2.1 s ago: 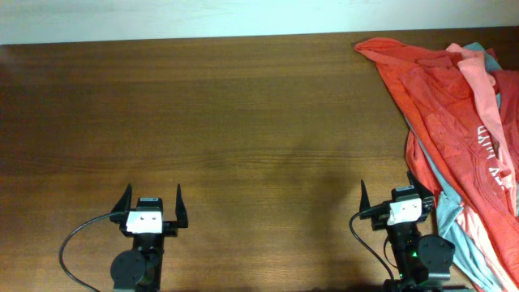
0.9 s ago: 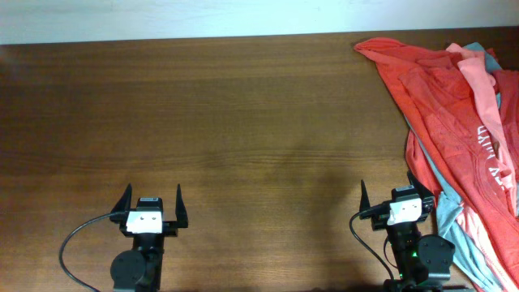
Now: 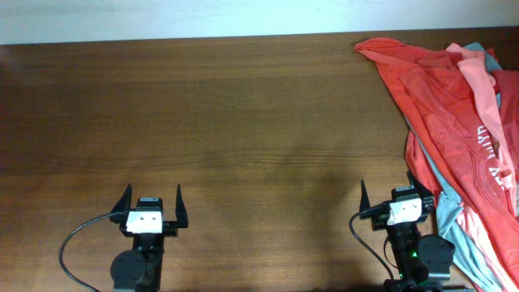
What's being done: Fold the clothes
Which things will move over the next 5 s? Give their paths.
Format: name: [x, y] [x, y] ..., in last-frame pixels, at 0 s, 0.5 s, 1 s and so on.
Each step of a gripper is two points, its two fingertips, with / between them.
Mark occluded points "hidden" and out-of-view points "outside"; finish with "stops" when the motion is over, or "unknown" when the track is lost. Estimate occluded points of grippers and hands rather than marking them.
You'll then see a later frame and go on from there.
red soccer T-shirt: [458, 134] [458, 134] [458, 134] [458, 134] [458, 134] [458, 134] [458, 134] [458, 134] [456, 134] [447, 134] [414, 133]
robot's left gripper: [130, 185]/[176, 185] [130, 185]/[176, 185] [130, 185]/[176, 184] [129, 180]/[176, 182] [138, 147]/[184, 154] [149, 145]/[193, 154] stops
robot's right gripper: [363, 182]/[407, 173] [363, 182]/[407, 173] [364, 180]/[407, 174] [375, 176]/[420, 173] [381, 135]/[427, 134] [430, 98]/[468, 102] [429, 102]/[465, 106] [427, 108]/[459, 109] [440, 113]/[442, 114] [429, 89]/[429, 89] [310, 106]/[311, 106]

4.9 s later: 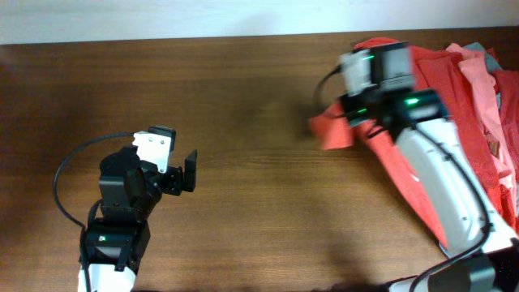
red soccer T-shirt: [428, 133] [371, 134] [316, 141] [313, 142] [311, 142] [308, 140] [257, 132] [244, 130] stops
robot's left gripper: [149, 143]/[193, 151] [149, 143]/[193, 151] [149, 143]/[193, 151] [177, 143]/[215, 152] [213, 136]/[246, 145] [231, 154]/[231, 154] [152, 124]/[153, 124] [141, 138]/[176, 127] [184, 197]/[219, 187] [193, 216]/[220, 206] [205, 211]/[205, 211]
robot's right gripper: [345, 99]/[345, 99] [241, 106]/[241, 106] [222, 109]/[258, 89] [349, 112]/[398, 104] [367, 136]/[416, 129] [367, 138]/[416, 131] [368, 142]/[417, 135] stops

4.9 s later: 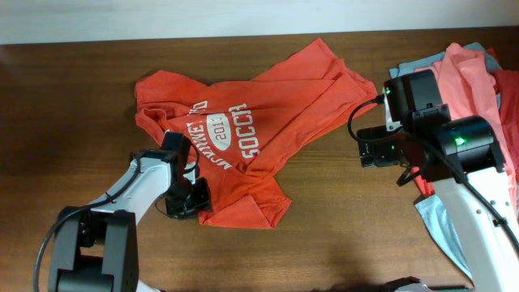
red soccer T-shirt: [244, 130] [242, 131] [239, 125] [239, 125] [239, 125] [239, 125] [237, 125] stops
robot's left gripper: [200, 215]/[210, 210] [188, 208]/[188, 208] [142, 194]/[161, 177] [148, 208]/[171, 193] [151, 202]/[168, 190] [160, 195]/[160, 195] [127, 192]/[127, 192] [114, 193]/[114, 193] stops
robot's right gripper: [368, 146]/[417, 138] [368, 147]/[418, 139] [368, 147]/[418, 139] [369, 149]/[418, 141] [369, 150]/[418, 142] [369, 150]/[418, 142] [358, 141]/[404, 133] [329, 108]/[368, 102] [334, 115]/[363, 116] [325, 122]/[351, 125] [325, 121]/[351, 126]

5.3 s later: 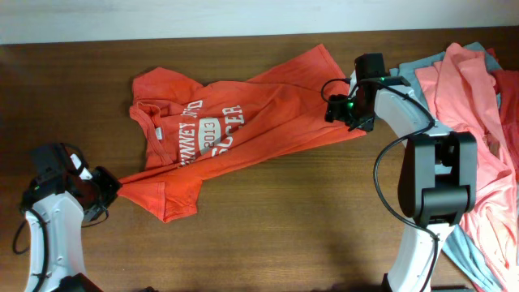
red soccer T-shirt: [234, 125] [234, 125] [234, 125] [234, 125] [234, 125] [235, 124] [248, 129] [273, 166] [254, 187] [229, 122] [241, 118]
robot's left gripper: [114, 193]/[114, 193] [114, 193]/[114, 193] [114, 193]/[114, 193] [114, 193]/[114, 193] [114, 193]/[114, 193] [114, 193]/[114, 193] [95, 150]/[95, 150] [46, 136]/[46, 136] [50, 104]/[50, 104] outside [101, 59]/[101, 59]
robot's right gripper: [326, 116]/[351, 123] [328, 120]/[353, 127] [329, 116]/[353, 124] [326, 112]/[349, 120] [331, 113]/[340, 116] [349, 121]/[350, 121] [411, 116]/[412, 116] [517, 129]/[517, 129] [442, 85]/[442, 85] [407, 10]/[407, 10] [406, 71]/[406, 71]

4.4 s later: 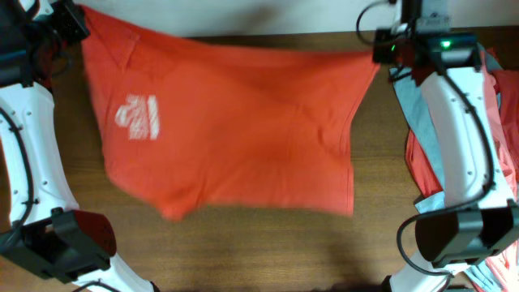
red soccer T-shirt: [227, 123] [239, 119] [250, 114] [256, 116] [258, 126] [256, 128] [256, 121] [256, 114] [256, 109] stops
robot's left gripper: [78, 9]/[78, 9] [76, 30]/[76, 30] [148, 152]/[148, 152] [142, 176]/[142, 176] [141, 194]/[141, 194] [129, 190]/[129, 190] [131, 154]/[131, 154] [137, 152]/[137, 152] [142, 133]/[142, 133] [143, 124]/[143, 124] [143, 118]/[143, 118]
robot's right gripper: [392, 41]/[392, 41] [416, 49]/[416, 49] [387, 146]/[388, 146] [395, 172]/[395, 172] [391, 203]/[391, 203] [386, 193]/[386, 193] [381, 152]/[381, 152] [404, 143]/[404, 143] [411, 140]/[411, 140] [382, 128]/[382, 128] [380, 112]/[380, 112]

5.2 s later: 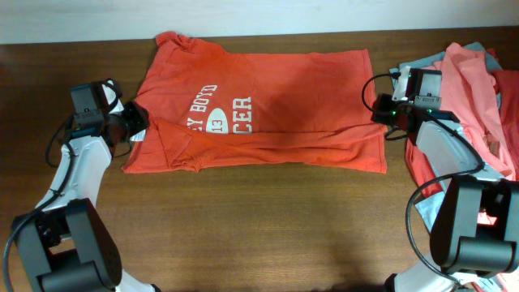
robot's left gripper: [133, 120]/[147, 112] [155, 154]/[169, 146] [164, 162]/[177, 156] [176, 158]/[176, 158] [172, 124]/[172, 124] [154, 124]/[170, 116] [156, 149]/[165, 144] [155, 153]/[165, 148] [155, 153]/[164, 149] [155, 153]/[164, 149] [152, 157]/[161, 153]
robot's right gripper: [373, 106]/[389, 110] [367, 144]/[386, 149] [367, 145]/[386, 150] [367, 146]/[386, 150] [367, 146]/[386, 150] [367, 146]/[386, 150] [372, 134]/[390, 138] [379, 130]/[380, 130] [372, 129]/[386, 132] [378, 110]/[384, 113] [374, 137]/[384, 139]

